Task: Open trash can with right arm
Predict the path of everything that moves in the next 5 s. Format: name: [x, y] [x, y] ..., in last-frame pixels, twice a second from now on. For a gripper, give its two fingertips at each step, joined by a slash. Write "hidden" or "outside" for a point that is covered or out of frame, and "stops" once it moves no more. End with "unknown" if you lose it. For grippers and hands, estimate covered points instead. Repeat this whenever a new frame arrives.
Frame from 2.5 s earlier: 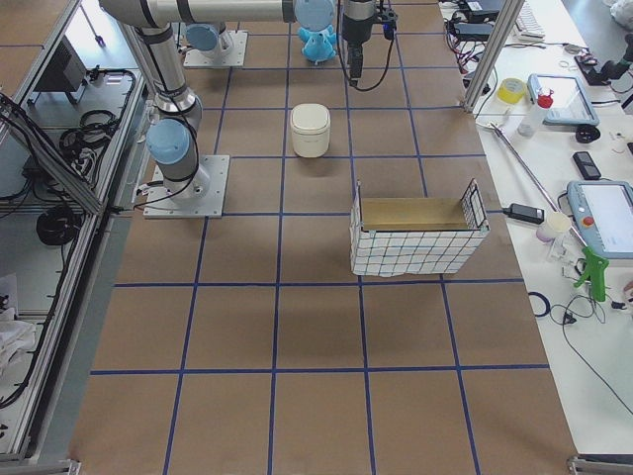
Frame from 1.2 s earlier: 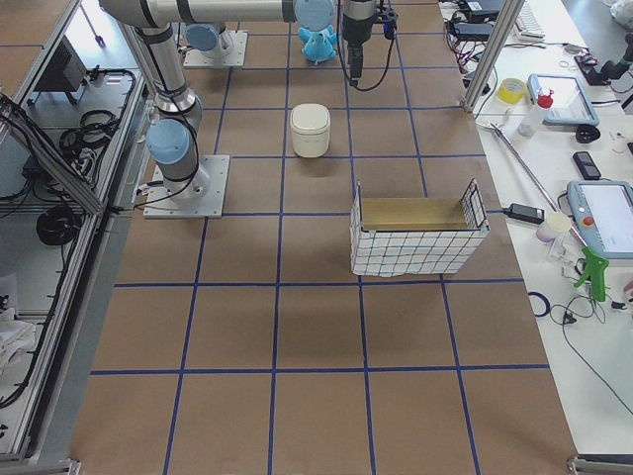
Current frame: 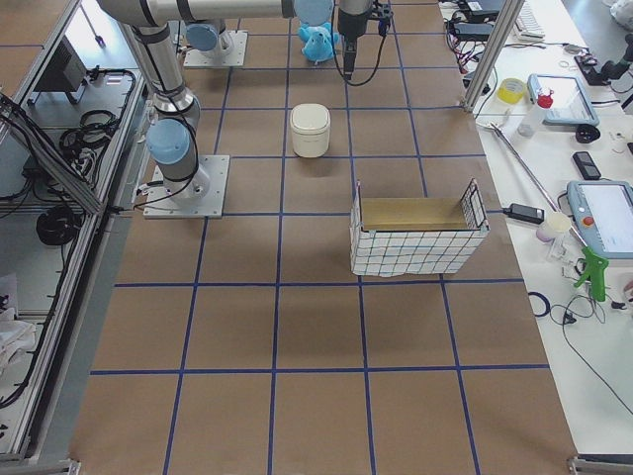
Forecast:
robot's right gripper: [347, 57]/[345, 76] [337, 61]/[336, 79] [326, 73]/[329, 89] [321, 87]/[322, 91] [322, 96]/[322, 96] [320, 103]/[320, 103] [312, 113]/[312, 113] [307, 122]/[307, 122] stops

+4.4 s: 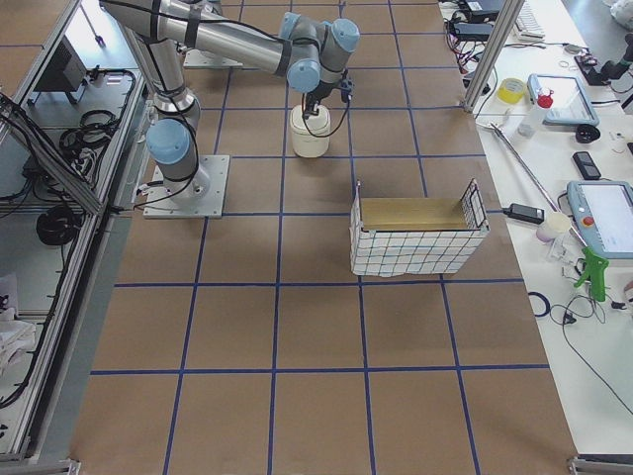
robot's right gripper: [304, 117]/[304, 117] [304, 119]/[304, 119] [304, 121]/[304, 121] [309, 110]/[309, 110] [320, 84]/[320, 84] [339, 71]/[340, 81] [360, 60]/[364, 80] [358, 65]/[362, 86] [347, 64]/[350, 84] [342, 61]/[345, 81] [344, 59]/[347, 79]

